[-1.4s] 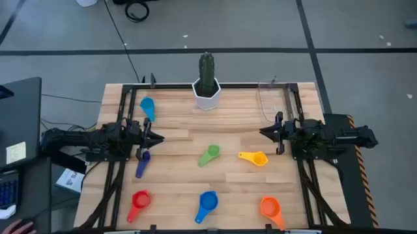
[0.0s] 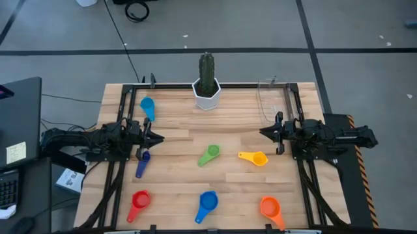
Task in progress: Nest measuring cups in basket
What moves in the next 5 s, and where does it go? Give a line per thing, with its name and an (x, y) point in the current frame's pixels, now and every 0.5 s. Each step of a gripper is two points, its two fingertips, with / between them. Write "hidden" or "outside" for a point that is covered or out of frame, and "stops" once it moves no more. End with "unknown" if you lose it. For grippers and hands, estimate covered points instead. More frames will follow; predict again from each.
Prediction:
robot's right gripper: (259, 131)/(259, 129) (259, 131)/(259, 129) (259, 131)/(259, 129) (259, 131)/(259, 129) (262, 127)/(262, 125) (283, 113)/(283, 111) (284, 133)/(283, 131) (284, 140)/(283, 138) (278, 136)/(278, 135) (284, 153)/(284, 153) (282, 163)/(282, 161)

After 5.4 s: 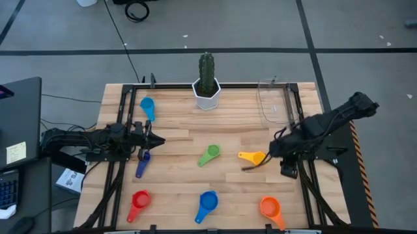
orange measuring cup: (272, 211) (272, 211) (272, 210) (272, 210) (271, 200) (271, 190) (268, 187) stops
robot's left gripper: (166, 141)/(166, 143) (166, 141)/(166, 143) (166, 141)/(166, 143) (166, 141)/(166, 143) (166, 141)/(166, 143) (166, 141)/(166, 143) (166, 141)/(166, 143) (166, 141)/(166, 143) (166, 141)/(166, 142) (166, 141)/(166, 141) (155, 146)/(155, 146)
robot's right gripper: (283, 174)/(283, 170) (272, 191)/(272, 187) (270, 200)/(271, 195) (269, 199)/(269, 194) (266, 186)/(266, 186) (262, 180)/(261, 179) (264, 178)/(262, 174) (260, 175)/(260, 171) (250, 176)/(250, 171) (239, 182)/(240, 178) (228, 187)/(228, 183)

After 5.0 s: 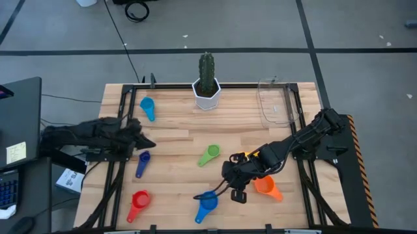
robot's left gripper: (155, 146)/(155, 146) (144, 148)/(144, 148) (143, 151)/(143, 152) (144, 153)/(144, 154) (154, 166)/(154, 166) (169, 179)/(169, 179) (175, 193)/(175, 193) (184, 193)/(184, 197) (190, 205)/(190, 209) (200, 195)/(200, 200) (203, 188)/(203, 193)
robot's right gripper: (228, 187)/(228, 183) (227, 192)/(227, 188) (224, 197)/(221, 191) (220, 198)/(218, 193) (218, 199)/(216, 194) (213, 189)/(212, 187) (223, 177)/(223, 176) (237, 190)/(236, 189) stops

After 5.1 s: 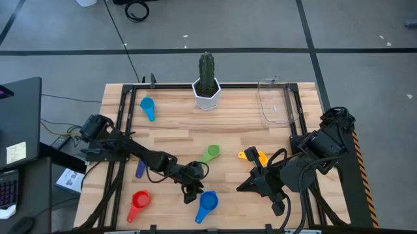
large blue measuring cup: (207, 205) (207, 205) (202, 204) (196, 204) (205, 194) (221, 169) (227, 145) (234, 121) (237, 108) stops
robot's left gripper: (203, 188)/(203, 193) (204, 193)/(204, 198) (204, 193)/(205, 198) (204, 197)/(204, 198) (214, 185)/(214, 185) (226, 157)/(227, 158) (227, 116)/(228, 117) (232, 96)/(233, 97) stops
robot's right gripper: (238, 190)/(238, 189) (238, 190)/(238, 189) (238, 190)/(238, 189) (240, 191)/(240, 190) (252, 190)/(252, 190) (251, 190)/(250, 188) (245, 178)/(245, 177) (249, 154)/(249, 153) (245, 145)/(247, 140) (236, 137)/(240, 131) (235, 129)/(240, 124)

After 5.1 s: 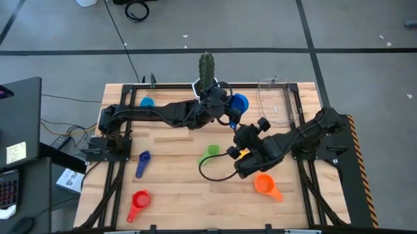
large blue measuring cup: (238, 108) (239, 109) (240, 110) (239, 111) (237, 112) (235, 111) (235, 113) (235, 115) stops
robot's left gripper: (234, 98)/(235, 98) (236, 101)/(236, 102) (237, 103)/(238, 103) (237, 103)/(240, 104) (236, 100)/(239, 104) (231, 95)/(235, 100) (230, 95)/(233, 100) (231, 97)/(233, 103) (231, 100)/(234, 108) (224, 108)/(225, 116) (219, 112)/(221, 120)

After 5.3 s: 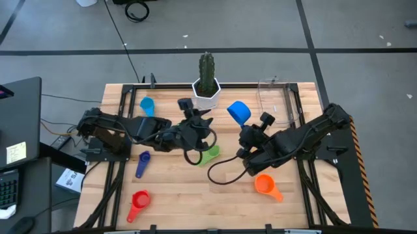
large blue measuring cup: (240, 114) (250, 138) (256, 162) (262, 167) (269, 171) (274, 175) (272, 185) (271, 185) (267, 184) (265, 184) (268, 188)
robot's left gripper: (210, 110)/(212, 118) (188, 122)/(191, 130) (183, 153)/(183, 162) (180, 162)/(179, 171) stops
robot's right gripper: (243, 126)/(243, 125) (259, 156)/(259, 155) (269, 182)/(269, 181) (271, 192)/(271, 192) (277, 193)/(277, 193) (281, 198)/(281, 197) (280, 205)/(280, 204) (280, 204)/(280, 204) (279, 204)/(279, 204) (269, 201)/(269, 201) (275, 210)/(275, 210)

